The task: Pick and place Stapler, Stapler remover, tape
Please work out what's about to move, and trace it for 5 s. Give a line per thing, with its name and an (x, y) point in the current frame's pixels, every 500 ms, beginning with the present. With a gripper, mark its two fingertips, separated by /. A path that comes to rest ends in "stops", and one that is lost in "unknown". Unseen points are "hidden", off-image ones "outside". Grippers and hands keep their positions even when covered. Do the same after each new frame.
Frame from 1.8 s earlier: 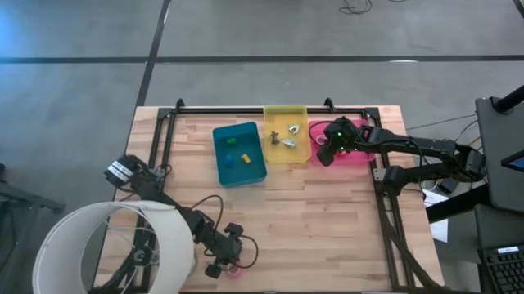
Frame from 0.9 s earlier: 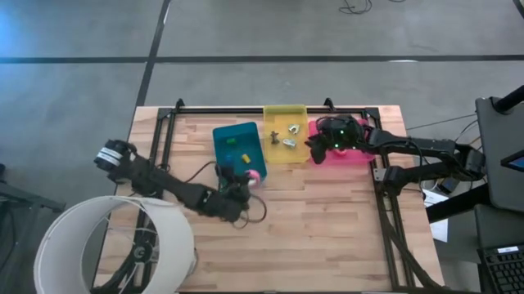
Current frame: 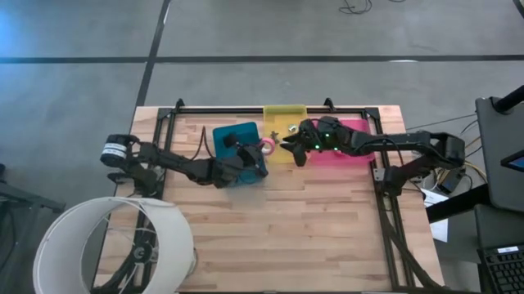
pink tape roll: (267, 146) (261, 141) (264, 143) (266, 144) (269, 146) (269, 145) (271, 147) (285, 141) (314, 140) (327, 149) (329, 149)
robot's right gripper: (281, 145)/(284, 140) (268, 147)/(271, 142) (270, 147)/(272, 141) (271, 146)/(273, 140) (271, 147)/(274, 141) (271, 146)/(273, 141) (273, 147)/(274, 143) (284, 142)/(286, 138) (314, 136)/(317, 132) (327, 152)/(330, 148) (326, 160)/(329, 155)

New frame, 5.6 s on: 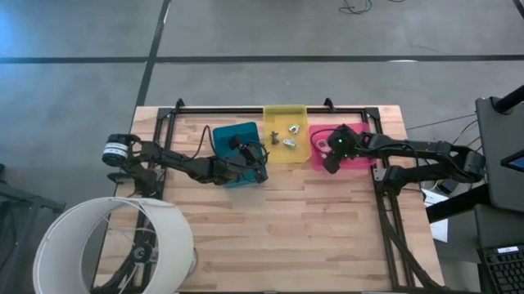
pink tape roll: (330, 149) (329, 148) (340, 152) (344, 158) stops
robot's left gripper: (263, 144)/(268, 151) (263, 144)/(268, 150) (263, 144)/(268, 150) (263, 144)/(268, 150) (263, 144)/(268, 150) (263, 144)/(268, 150) (263, 144)/(268, 150) (260, 148)/(265, 154) (248, 143)/(252, 149) (222, 147)/(225, 151) (210, 146)/(212, 150)
robot's right gripper: (325, 156)/(330, 150) (336, 152)/(341, 147) (322, 138)/(327, 132) (322, 147)/(326, 140) (331, 158)/(336, 152) (314, 144)/(318, 137) (314, 145)/(318, 138) (316, 141)/(320, 134) (328, 132)/(332, 124) (330, 141)/(332, 133) (334, 146)/(336, 139)

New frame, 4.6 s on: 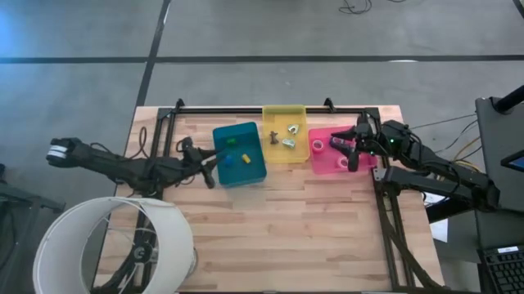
robot's left gripper: (220, 148)/(223, 153) (208, 146)/(210, 150) (203, 148)/(205, 152) (199, 146)/(201, 150) (200, 148)/(202, 151) (200, 148)/(203, 151) (201, 149)/(203, 153) stops
robot's right gripper: (329, 143)/(332, 135) (335, 148)/(337, 140) (341, 145)/(344, 138) (341, 140)/(346, 134) (334, 151)/(336, 143) (330, 159)/(331, 151) (331, 152)/(333, 145) stops

